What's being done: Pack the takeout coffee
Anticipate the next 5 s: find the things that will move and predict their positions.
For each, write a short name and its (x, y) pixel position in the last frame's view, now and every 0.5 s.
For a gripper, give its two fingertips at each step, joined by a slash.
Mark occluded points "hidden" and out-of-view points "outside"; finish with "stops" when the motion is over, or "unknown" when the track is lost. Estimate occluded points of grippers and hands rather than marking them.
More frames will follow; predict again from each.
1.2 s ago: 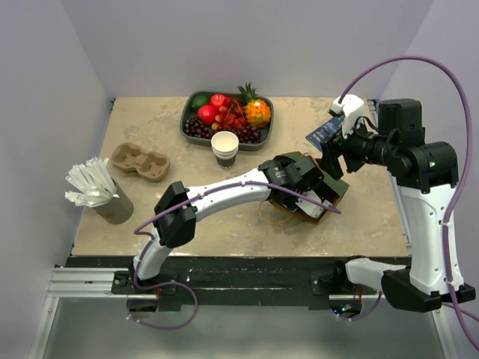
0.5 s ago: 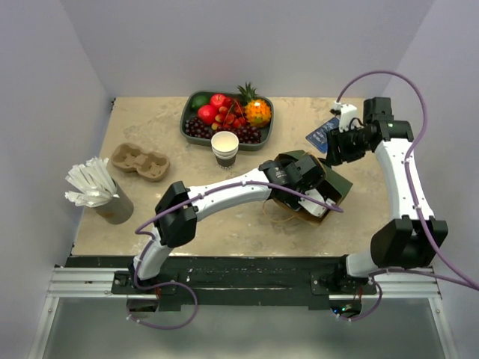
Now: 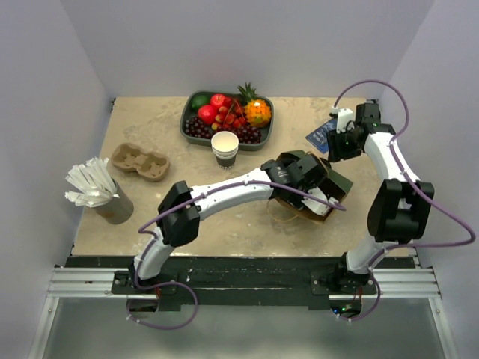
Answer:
green paper bag: (314, 186) (315, 183) (312, 184) (312, 183) (312, 183) (313, 183) (314, 183) (314, 184) (311, 188) (307, 196) (306, 199)
robot's left gripper: (302, 166)/(288, 185) (303, 165)/(289, 185) (301, 167)/(288, 187) (303, 167)/(289, 187) (303, 167)/(290, 186) (305, 167)/(292, 188) (307, 164)/(293, 186) (308, 165)/(293, 188) (309, 169)/(292, 191) (317, 164)/(301, 188) (313, 144)/(309, 174)
robot's right gripper: (329, 160)/(340, 157) (326, 168)/(337, 165) (325, 168)/(337, 165) (324, 173)/(336, 171) (324, 173)/(335, 171) (324, 172)/(335, 170) (323, 174)/(334, 172) (322, 175)/(333, 173) (321, 175)/(332, 173) (320, 175)/(331, 173) (324, 159)/(337, 156)

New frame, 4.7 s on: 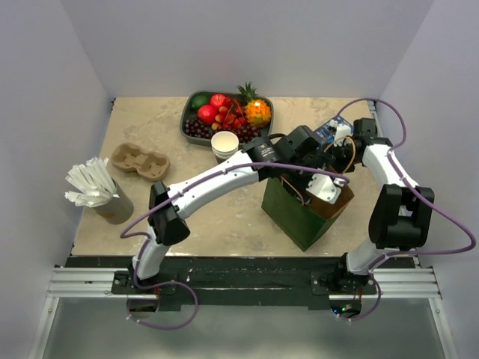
white wrapped straw: (97, 185) (97, 185) (97, 185) (97, 185) hidden hidden hidden hidden (132, 122) (185, 116) (259, 139)
robot's left gripper: (317, 162)/(303, 188) (312, 130)/(311, 164) (227, 74)/(247, 99) (103, 93)/(128, 103) (97, 140)/(119, 152) (104, 169)/(126, 185) (114, 191)/(125, 200) (120, 191)/(120, 191) (113, 140)/(113, 140) (157, 101)/(157, 101) (248, 120)/(248, 120)
robot's right gripper: (320, 175)/(331, 173) (327, 145)/(341, 142) (333, 120)/(349, 115) (295, 96)/(309, 84) (272, 113)/(282, 103) (269, 121)/(279, 112) (268, 121)/(278, 111) (268, 120)/(278, 111) (269, 114)/(279, 105) (308, 87)/(325, 83) (346, 115)/(369, 115)

